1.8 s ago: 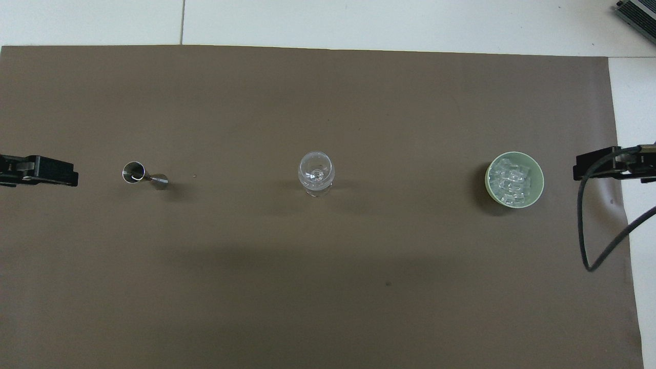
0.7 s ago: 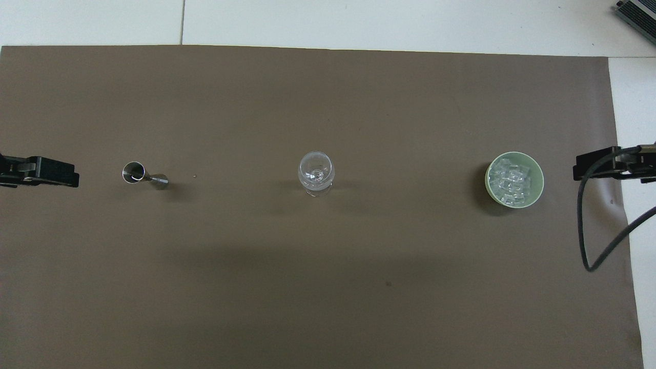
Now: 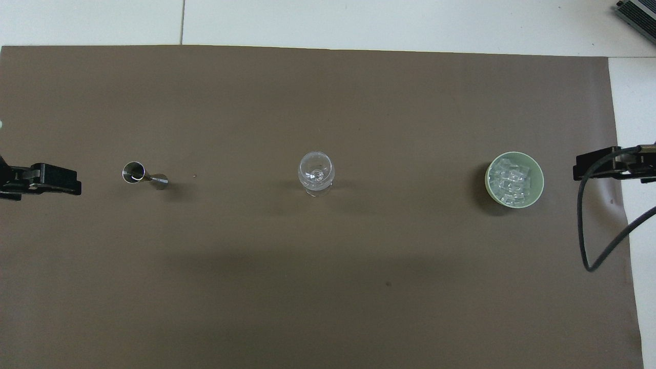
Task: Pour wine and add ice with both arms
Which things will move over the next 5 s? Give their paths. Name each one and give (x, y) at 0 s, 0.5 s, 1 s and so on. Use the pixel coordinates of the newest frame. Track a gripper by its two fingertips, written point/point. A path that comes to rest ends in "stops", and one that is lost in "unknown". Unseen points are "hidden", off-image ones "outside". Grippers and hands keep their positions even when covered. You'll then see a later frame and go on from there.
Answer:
robot's left gripper: (75, 188)/(19, 193) (80, 191)/(32, 219) (71, 167)/(47, 214) (71, 159)/(64, 207) (72, 162)/(79, 205) (80, 169)/(93, 205) (94, 174)/(111, 207) (106, 175)/(127, 205) (124, 169)/(147, 196) (138, 167)/(163, 193) (143, 168)/(164, 189)

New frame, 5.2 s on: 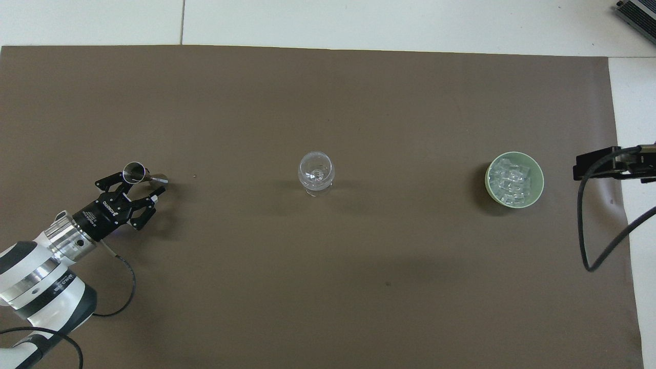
steel jigger: (144, 176) (148, 180) (147, 176) (145, 160) (166, 143) (200, 136) (238, 132) (272, 138) (288, 139) (294, 142) (297, 144)
robot's left gripper: (147, 170)/(163, 186) (153, 174)/(158, 180) (151, 171)/(157, 177) (150, 153)/(156, 159) (171, 138)/(178, 145) (202, 132)/(209, 138) (239, 128)/(246, 135) (270, 133)/(277, 141) (285, 132)/(291, 140) (289, 132)/(294, 141) (293, 134)/(298, 143)

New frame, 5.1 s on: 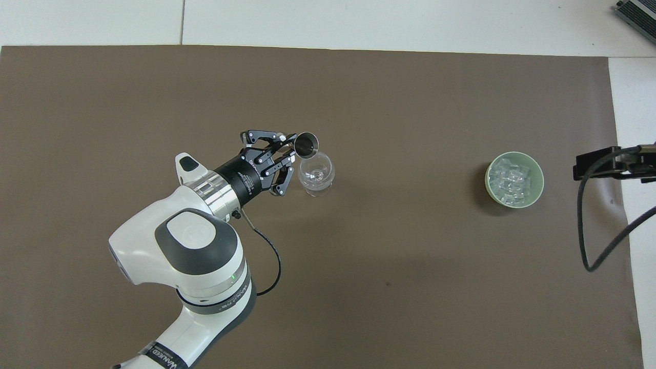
robot's left gripper: (293, 134)/(298, 143) (294, 133)/(297, 143) (293, 134)/(296, 143) (296, 139)/(298, 148) (294, 137)/(296, 146) (291, 132)/(292, 141) (289, 129)/(289, 137) (288, 126)/(288, 134) stops

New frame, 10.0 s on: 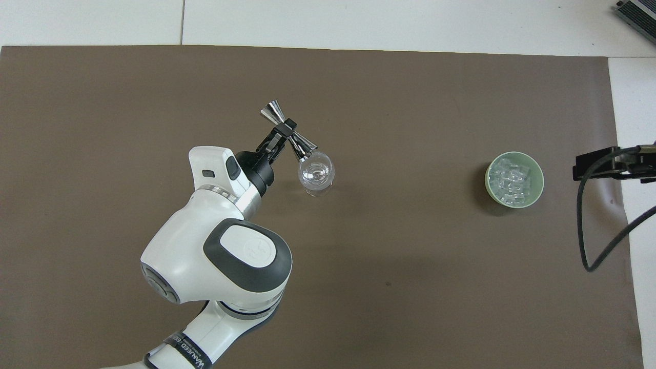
steel jigger: (289, 131) (287, 131) (280, 133) (271, 125) (244, 116) (196, 123) (152, 140) (136, 154) (139, 161) (139, 166) (142, 168)
robot's left gripper: (291, 120)/(287, 126) (290, 120)/(286, 127) (280, 121)/(278, 128) (269, 112)/(271, 121) (235, 105)/(242, 114) (194, 122)/(202, 130) (154, 137)/(161, 143) (141, 151)/(147, 157) (145, 158)/(151, 164) (145, 162)/(151, 167) (146, 162)/(153, 169)
robot's right gripper: (642, 175)/(579, 173) (642, 175)/(579, 173) (642, 175)/(579, 173) (642, 175)/(579, 173) (643, 175)/(580, 173) (644, 176)/(582, 173) (619, 179)/(565, 175) (583, 185)/(537, 180) (562, 181)/(525, 177) (541, 179)/(511, 175) (529, 176)/(504, 173)

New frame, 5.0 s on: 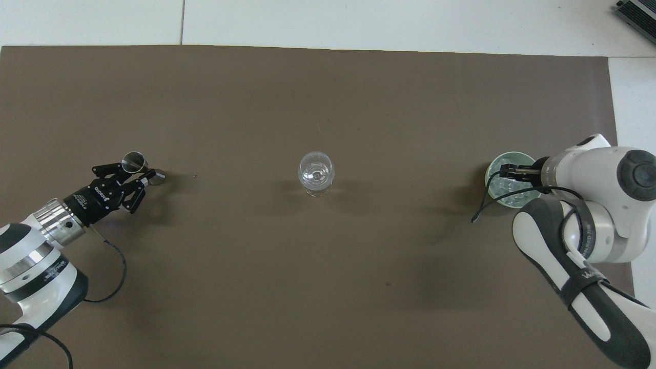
clear ice cube: hidden hidden hidden hidden (369, 150) hidden hidden hidden (317, 173) stops
robot's left gripper: (146, 162)/(153, 169) (143, 160)/(157, 175) (127, 167)/(145, 198) (104, 167)/(115, 203) (70, 167)/(71, 207) (34, 167)/(21, 204) (6, 173)/outside (34, 163)/outside (50, 168)/outside (61, 182)/(4, 183) (54, 190)/outside
robot's right gripper: (529, 176)/(504, 173) (520, 176)/(507, 174) (526, 167)/(516, 166) (480, 144)/(469, 141) (375, 148)/(365, 142) (340, 160)/(330, 155) (329, 169)/(319, 164) (337, 173)/(311, 161) (389, 171)/(351, 150) (518, 199)/(469, 185) (589, 189)/(536, 178)

